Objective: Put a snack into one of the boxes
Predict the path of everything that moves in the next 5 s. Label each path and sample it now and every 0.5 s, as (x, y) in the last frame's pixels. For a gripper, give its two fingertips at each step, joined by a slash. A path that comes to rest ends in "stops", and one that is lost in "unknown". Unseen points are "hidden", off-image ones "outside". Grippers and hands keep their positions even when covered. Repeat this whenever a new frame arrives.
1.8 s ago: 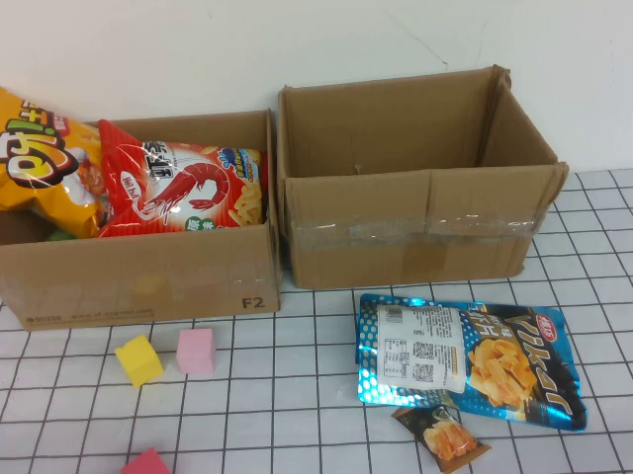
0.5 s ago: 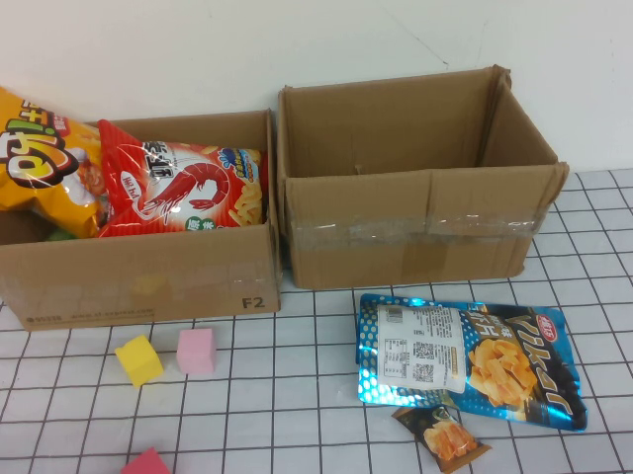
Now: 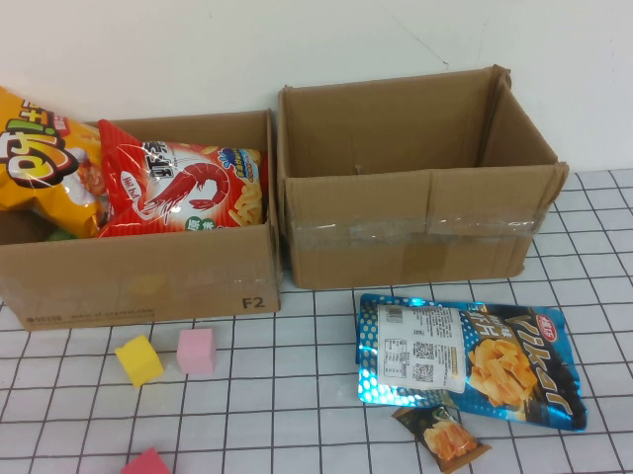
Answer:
blue chip bag: (468, 360) (468, 360) (468, 360) (468, 360) (468, 360) (468, 360) (468, 360) (466, 357) (451, 357) (429, 359) (400, 363)
robot's left gripper: outside outside outside (92, 331)/(92, 331) (112, 344)/(112, 344) (118, 353)/(118, 353) (118, 351)/(118, 351) (128, 368)/(128, 368) (138, 389)/(138, 389) (140, 379)/(140, 379) (139, 356)/(139, 356)
robot's right gripper: outside outside outside (594, 310)/(611, 309) (520, 323)/(557, 336) (537, 422)/(567, 442) (566, 360)/(601, 380) (539, 345)/(573, 352) (537, 325)/(571, 330) (501, 330)/(527, 336) (480, 349)/(501, 357)

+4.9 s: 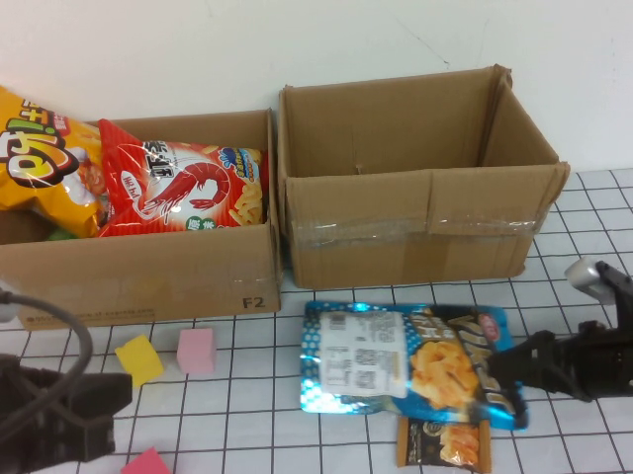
blue chip bag: (410, 362) (359, 364) (349, 364) (349, 364) (349, 364) (349, 364) (346, 363) (343, 360) (345, 327) (352, 273) (339, 204)
robot's left gripper: (138, 365)/(138, 365) (135, 341)/(135, 341) (130, 334)/(130, 334) (114, 360)/(114, 360) (196, 330)/(196, 330) (237, 333)/(237, 333) (240, 337)/(240, 337) (245, 341)/(245, 341) (181, 265)/(181, 265) (10, 242)/(10, 242) outside
robot's right gripper: (491, 350)/(515, 357) (453, 328)/(462, 334) (443, 333)/(450, 329) (409, 330)/(426, 301) (424, 311)/(452, 310) (445, 326)/(487, 339) (403, 342)/(433, 357) (402, 350)/(411, 350) (399, 339)/(399, 339) (394, 235)/(394, 235) (363, 156)/(363, 156)

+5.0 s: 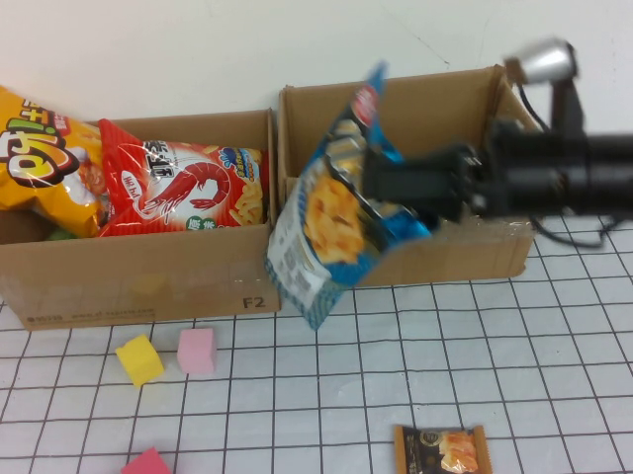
blue chip bag: (339, 204) (254, 137) (183, 86) (175, 95) (166, 104) (179, 129) (187, 143) (164, 118) (151, 90) (167, 68) (134, 131)
cardboard box marked F2: (133, 222) (133, 222) (133, 222) (133, 222) (133, 222) (121, 223) (111, 224) stops
red shrimp cracker bag: (181, 188) (181, 188) (181, 188) (179, 189) (177, 190) (161, 190) (148, 191) stops
yellow snack bag: (47, 161) (47, 161) (48, 161) (49, 160) (49, 159) (35, 163) (24, 166) stops
robot's right gripper: (363, 156)/(363, 156) (245, 0)/(245, 0) outside outside (185, 51)/(186, 51) (249, 119)/(265, 120) (238, 102)/(244, 103) (207, 15)/(208, 15) (138, 3)/(138, 3) outside (109, 123)/(135, 79)

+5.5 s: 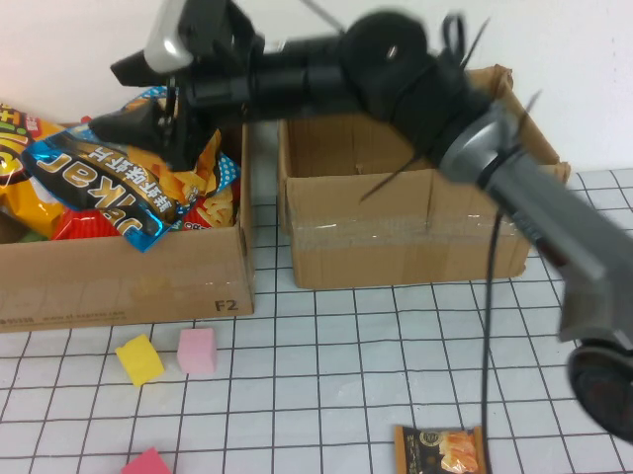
small black and orange snack packet: (442, 452) (442, 452) (442, 452) (442, 452) (442, 452) (442, 450) (426, 367) (396, 165) (435, 144) hidden hidden
robot's left gripper: outside (6, 358)/(6, 358) (41, 332)/(41, 332) (84, 367)/(85, 367) (84, 374)/(84, 374) (85, 375)/(85, 375) (85, 366)/(86, 366) (92, 362)/(92, 362) (88, 359)/(88, 359) outside outside
robot's right gripper: (97, 101)/(114, 53) (246, 87)/(246, 86) (395, 225)/(395, 225) (468, 384)/(468, 380) (439, 458)/(431, 387) (429, 461)/(422, 400) (417, 415)/(414, 380) (363, 72)/(380, 32) (382, 101)/(430, 76) (500, 43)/(501, 42) (614, 130)/(614, 130)

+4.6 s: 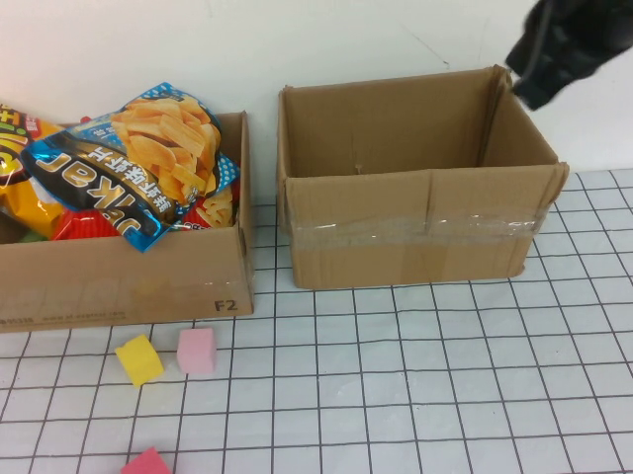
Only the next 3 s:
robot's right gripper: (518, 39)/(519, 39) outside outside outside stops

